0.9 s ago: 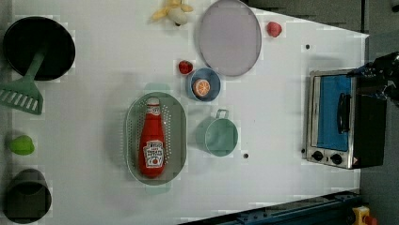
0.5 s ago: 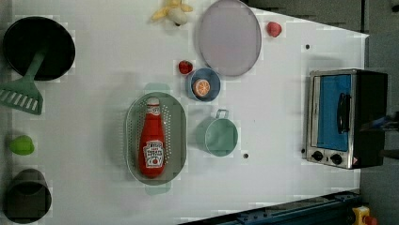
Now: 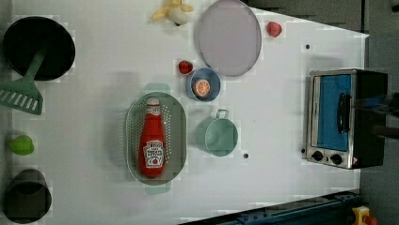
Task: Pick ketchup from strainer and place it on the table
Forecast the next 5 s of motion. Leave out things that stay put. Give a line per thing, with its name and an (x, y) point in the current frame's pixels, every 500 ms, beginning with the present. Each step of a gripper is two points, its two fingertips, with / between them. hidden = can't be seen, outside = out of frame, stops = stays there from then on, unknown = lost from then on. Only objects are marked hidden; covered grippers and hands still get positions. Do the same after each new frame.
red ketchup bottle: (152, 140) (152, 140) (152, 140) (152, 140) (152, 140) (151, 140) (148, 143) (156, 158) (185, 133) (224, 116) (265, 102)
green oval strainer: (156, 139) (156, 139) (156, 139) (156, 139) (156, 139) (156, 139) (154, 140) (150, 147) stops
black robot gripper: (352, 104)/(372, 130) (237, 126)/(270, 137) (182, 149)/(214, 152) (151, 153)/(181, 154) (136, 154)/(166, 154) (136, 148)/(164, 149) (135, 151)/(161, 153) (140, 163)/(169, 166) (170, 139)/(200, 142) (211, 121)/(238, 125) (254, 105)/(279, 109)

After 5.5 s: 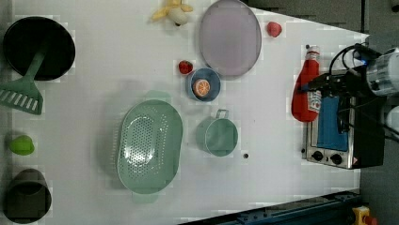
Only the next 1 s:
red ketchup bottle: (307, 86) (272, 114) (252, 123)
black robot gripper: (299, 89)/(320, 93) (264, 116)/(282, 119) (259, 115)/(277, 122)

